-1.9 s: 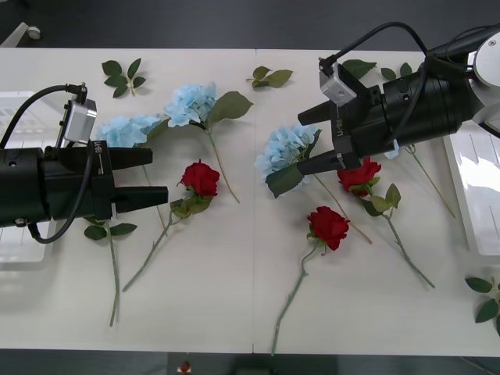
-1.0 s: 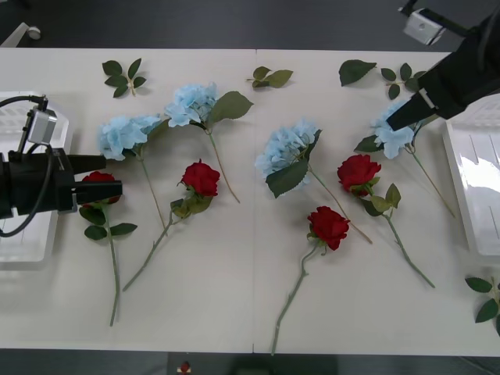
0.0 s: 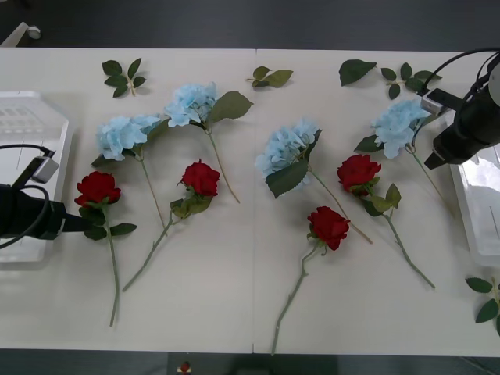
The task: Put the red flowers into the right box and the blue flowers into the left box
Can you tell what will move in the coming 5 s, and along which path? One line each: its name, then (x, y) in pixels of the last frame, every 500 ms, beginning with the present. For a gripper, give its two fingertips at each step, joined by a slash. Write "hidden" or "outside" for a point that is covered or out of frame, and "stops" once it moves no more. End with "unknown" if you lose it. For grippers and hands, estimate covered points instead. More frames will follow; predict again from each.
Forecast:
red rose: (106, 233) (107, 231) (107, 230) (108, 229) (64, 184) (141, 148) (209, 145) (238, 130) (257, 116) (260, 109) (270, 107)
blue hydrangea: (405, 144) (404, 146) (403, 147) (402, 149) (404, 129) (442, 108) (409, 136) (407, 142) (405, 146) stops
robot's left gripper: (90, 225)/(62, 218) (122, 230)/(89, 223) (121, 228)/(112, 226) (118, 225)/(117, 225) (78, 180)/(77, 179) (152, 153)/(152, 153) (220, 153)/(220, 153) (262, 127)/(262, 127) (269, 117)/(268, 117) (275, 109)/(274, 109) (284, 104)/(283, 104)
robot's right gripper: (430, 163)/(460, 138) (409, 168)/(440, 147) (396, 173)/(425, 153) (407, 167)/(412, 163) (411, 147)/(411, 147) (446, 130)/(446, 130) (417, 154)/(417, 154) (406, 159)/(428, 148) (426, 131)/(445, 120) (422, 165)/(411, 155) (346, 191)/(342, 172)

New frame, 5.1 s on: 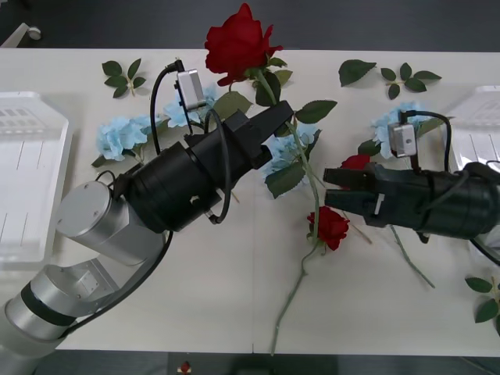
red rose: (273, 106) (278, 112) (285, 112) (297, 103) (340, 94) (475, 91) (498, 109) hidden (498, 130) hidden hidden
blue hydrangea: (134, 156) (134, 156) (134, 156) (134, 156) (134, 156) (134, 156) (134, 156) (134, 156) (135, 155) (139, 149) (95, 101)
robot's left gripper: (287, 105)/(287, 105) (296, 115)/(296, 115) (296, 115)/(296, 115) (282, 129)/(266, 130) (200, 187)/(194, 180) (122, 182)/(115, 173) (139, 158)/(109, 158) (166, 166)/(129, 169) (152, 176)/(132, 178) (143, 178)/(143, 178) (78, 127)/(78, 127)
robot's right gripper: (326, 194)/(324, 174) (277, 198)/(278, 177) (270, 197)/(270, 192) (271, 190)/(271, 190) (332, 171)/(332, 171) outside outside outside outside (469, 161)/outside (409, 158)/(442, 139)

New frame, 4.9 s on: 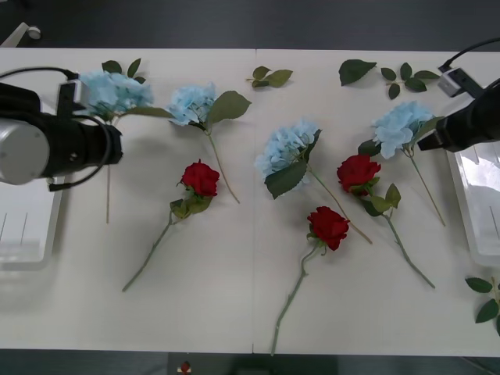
blue hydrangea: (117, 121) (6, 19) hidden (12, 145) stops
blue hydrangea: (405, 146) (405, 146) (405, 148) (397, 147) (409, 108) (405, 55) (332, 34) (258, 45) (247, 50) stops
robot's left gripper: (109, 145)/(108, 146) outside outside outside outside (89, 118)/(58, 112) (175, 173)/(150, 155) (200, 215)/(187, 185) (249, 192)/(232, 164) (265, 153)/(245, 131) (254, 141)/(254, 141)
robot's right gripper: (420, 146)/(454, 129) (393, 170)/(424, 152) (393, 185)/(422, 167) (395, 171)/(398, 169) (404, 149)/(404, 149) (411, 66)/(411, 66) (312, 59)/(312, 59) (237, 71)/(237, 71) (227, 75)/(227, 75) stops

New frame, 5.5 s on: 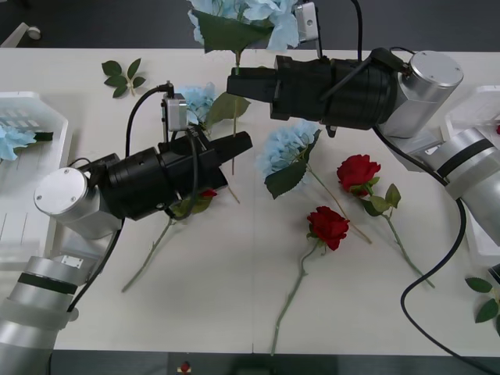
red rose: (380, 209) (380, 209) (380, 209) (380, 209) (380, 209) (380, 209) (380, 209) (382, 209) (383, 209) (443, 136) hidden
blue hydrangea: (241, 48) (138, 57) (77, 63) hidden hidden hidden hidden hidden hidden hidden hidden
robot's left gripper: (250, 138)/(250, 138) (163, 137)/(163, 137) (6, 151)/(6, 151) outside outside outside (3, 151)/outside (126, 139)/(87, 134) (179, 137)/(142, 138) (205, 126)/(167, 122) (226, 137)/(191, 133)
robot's right gripper: (226, 80)/(229, 73) (245, 95)/(251, 75) (324, 143)/(339, 117) (401, 166)/(425, 137) (409, 206)/(429, 172) (372, 215)/(392, 181) (375, 217)/(394, 184) (372, 216)/(385, 195) (379, 210)/(379, 210) (429, 146)/(429, 146) outside

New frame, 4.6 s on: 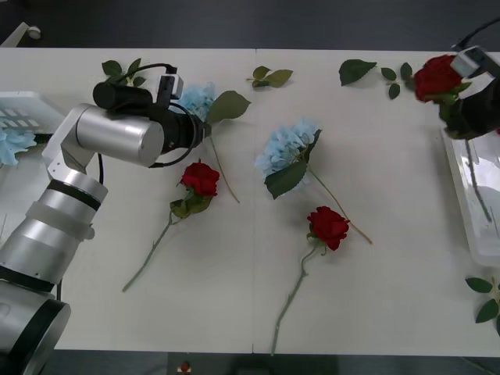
red rose: (179, 213) (179, 213) (171, 218) (159, 227) stops
blue hydrangea: (208, 127) (208, 127) (208, 125) (191, 112) (149, 86) (46, 56) hidden hidden hidden hidden hidden
robot's left gripper: (209, 129)/(172, 126) (228, 140)/(193, 135) (215, 143)/(201, 140) (206, 142)/(206, 142) (154, 109)/(154, 109) (34, 84)/(34, 84) outside outside outside outside outside
robot's right gripper: (454, 124)/(454, 124) outside outside outside (466, 135)/outside (377, 172)/(408, 161) (339, 218)/(381, 230) (311, 251)/(355, 264) (294, 267)/(336, 277) (286, 259)/(326, 269) (282, 252)/(321, 262)

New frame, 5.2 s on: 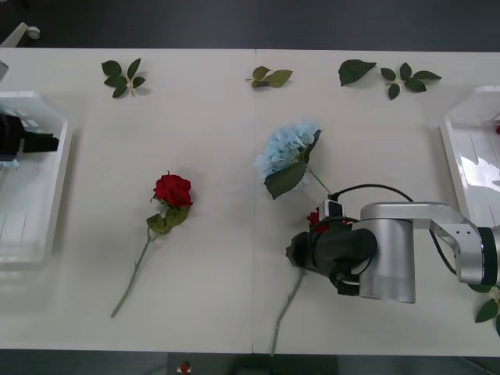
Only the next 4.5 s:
red rose: (158, 229) (158, 229) (158, 229) (158, 229) (162, 227) (116, 188) (100, 141) (152, 109) (218, 105) (252, 102)
red rose: (312, 263) (310, 263) (359, 210) (442, 122) (498, 73) hidden hidden (492, 167) stops
robot's left gripper: (55, 143)/(17, 129) (127, 194)/(98, 174) (160, 226)/(135, 196) (179, 226)/(157, 204) (176, 212)/(176, 211) (129, 174)/(129, 174) (96, 124)/(96, 124) (149, 69)/(149, 69) (230, 84)/(229, 84) (260, 75)/(260, 75)
robot's right gripper: (290, 253)/(316, 261) (306, 259)/(307, 259) (330, 217)/(330, 217) (437, 125)/(437, 125) outside outside outside outside outside (465, 123)/(469, 118)

